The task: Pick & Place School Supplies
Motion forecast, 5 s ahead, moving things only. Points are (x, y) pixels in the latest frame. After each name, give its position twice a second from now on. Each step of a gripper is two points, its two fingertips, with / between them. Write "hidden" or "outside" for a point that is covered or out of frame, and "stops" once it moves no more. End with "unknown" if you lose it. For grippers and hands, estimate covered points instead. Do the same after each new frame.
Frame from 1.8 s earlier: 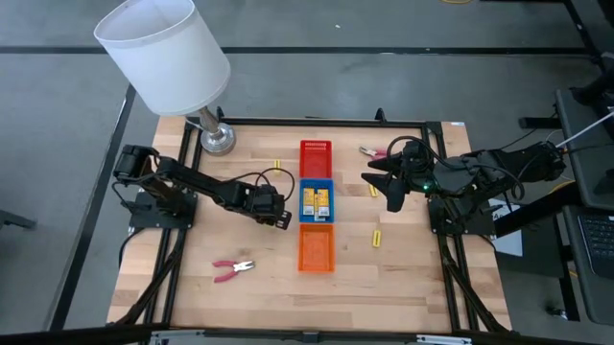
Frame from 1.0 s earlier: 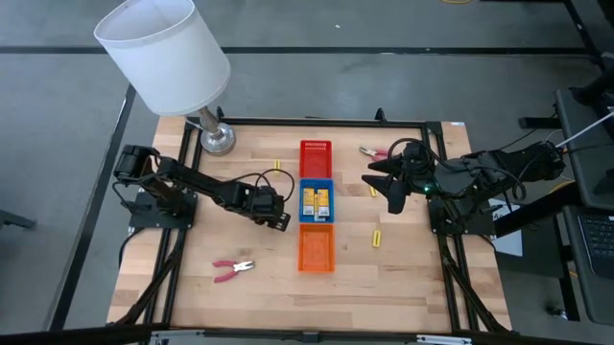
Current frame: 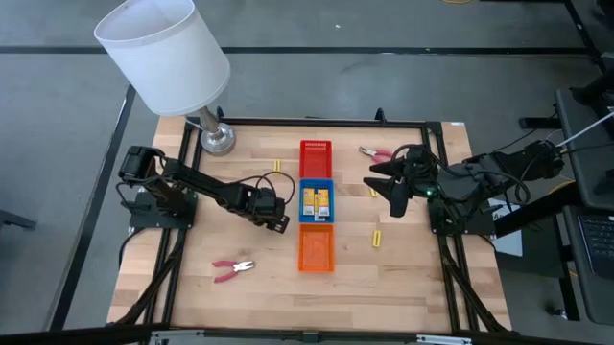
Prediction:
small yellow plastic piece: hidden hidden hidden (301, 230) (306, 235) (312, 240) stops
robot's left gripper: (267, 221)/(274, 224) (268, 220)/(269, 221) (290, 218)/(291, 218) (298, 232)/(298, 233) (314, 235)/(314, 236) (312, 236)/(312, 239) (289, 175)/(295, 181) (263, 170)/(273, 172) (268, 164)/(278, 166) (271, 171)/(282, 172) (274, 171)/(277, 171)
robot's right gripper: (364, 179)/(371, 168) (364, 179)/(371, 168) (364, 179)/(371, 168) (364, 179)/(370, 168) (366, 181)/(372, 171) (370, 186)/(376, 174) (373, 189)/(378, 177) (374, 187)/(380, 176) stops

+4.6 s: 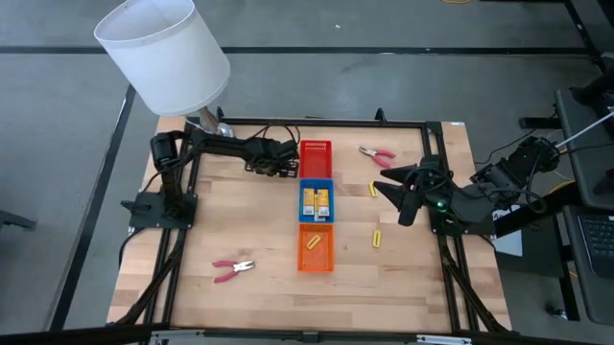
small yellow plastic piece: hidden hidden hidden (304, 227) (315, 238) (317, 245) stops
robot's left gripper: (272, 171)/(282, 173) (275, 171)/(278, 172) (281, 196)/(283, 198) (301, 232)/(303, 235) (312, 232)/(314, 240) (311, 202)/(315, 214) (279, 167)/(287, 178) (278, 168)/(285, 179) stops
robot's right gripper: (375, 183)/(381, 172) (375, 182)/(382, 172) (375, 181)/(382, 171) (376, 178)/(383, 169) (376, 182)/(382, 173) (378, 213)/(386, 204) (395, 271)/(407, 269) (388, 235)/(398, 235) (380, 237)/(394, 239) (373, 244)/(385, 245) (371, 240)/(384, 242)

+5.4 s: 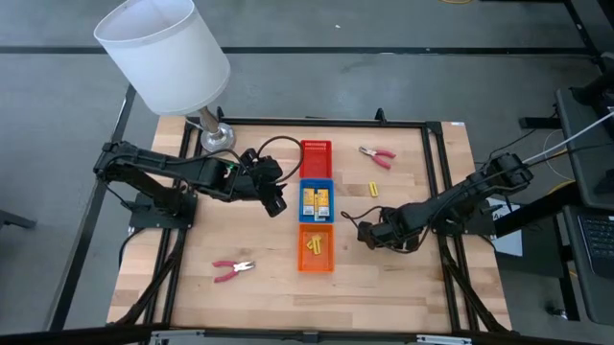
small yellow plastic piece: hidden hidden (327, 232) (313, 243) (314, 251) (316, 259) stops
robot's left gripper: (278, 171)/(285, 183) (278, 171)/(285, 184) (275, 172)/(283, 184) (272, 175)/(280, 187) (265, 173)/(273, 185) (247, 163)/(252, 177) stops
robot's right gripper: (373, 240)/(384, 242) (363, 233)/(367, 234) (330, 244)/(334, 243) (315, 254)/(319, 253) (311, 256)/(319, 253) (333, 236)/(344, 231) (362, 193)/(374, 190) (370, 188)/(382, 186) (367, 193)/(378, 190) (369, 192)/(376, 189) (365, 201)/(369, 199)

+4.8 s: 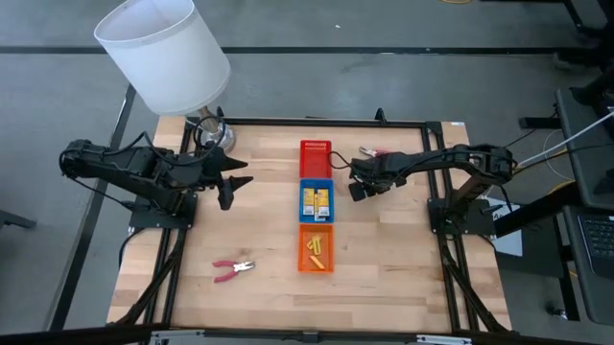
pink-handled pliers: (233, 269) (233, 269) (233, 269) (233, 269) (233, 269) (233, 269) (233, 269) (233, 269) (245, 259) (260, 246) (284, 216)
robot's left gripper: (248, 165)/(253, 177) (248, 168)/(252, 180) (248, 169)/(253, 181) (247, 173)/(251, 186) (242, 182)/(247, 194) (228, 234)/(229, 246) (219, 253)/(222, 266) (221, 252)/(224, 264) (221, 250)/(223, 262) (232, 251)/(233, 252) (286, 210)/(286, 211)
robot's right gripper: (371, 190)/(374, 189) (350, 235)/(353, 234) (323, 251)/(326, 249) (315, 247)/(323, 243) (335, 191)/(343, 189) (361, 176)/(369, 173) (364, 177)/(371, 173) (364, 178)/(371, 175) (364, 184)/(371, 180) stops

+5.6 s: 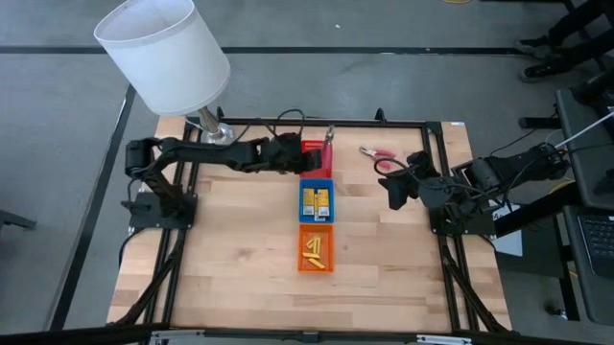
pink-handled pliers: (327, 148) (325, 152) (323, 157) (321, 162) (322, 161) (322, 161) (323, 161) (324, 161) (322, 162) stops
robot's left gripper: (319, 163)/(320, 163) (304, 169)/(305, 169) (311, 175)/(312, 175) (312, 174)/(313, 173) (310, 170)/(311, 170) (310, 169)/(312, 169) (313, 168)/(315, 167) (313, 170)/(316, 170) (311, 168)/(313, 168) (306, 169)/(308, 169) (305, 168)/(309, 168)

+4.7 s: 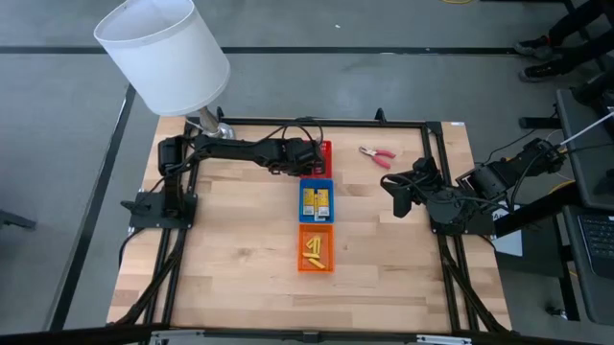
robot's left gripper: (305, 169)/(308, 169) (305, 168)/(310, 168) (307, 167)/(313, 168) (309, 173)/(314, 173) (310, 169)/(315, 170) (328, 152)/(332, 154) (289, 182)/(291, 190) (267, 172)/(269, 178) (250, 179)/(251, 184) (241, 183)/(243, 188) (241, 190)/(243, 194)
robot's right gripper: (381, 183)/(388, 177) (381, 183)/(388, 177) (381, 183)/(388, 177) (381, 183)/(388, 177) (381, 183)/(388, 177) (383, 178)/(391, 172) (368, 193)/(374, 188) (359, 190)/(364, 186) (363, 188)/(368, 184) (367, 196)/(373, 191) (378, 180)/(384, 173)

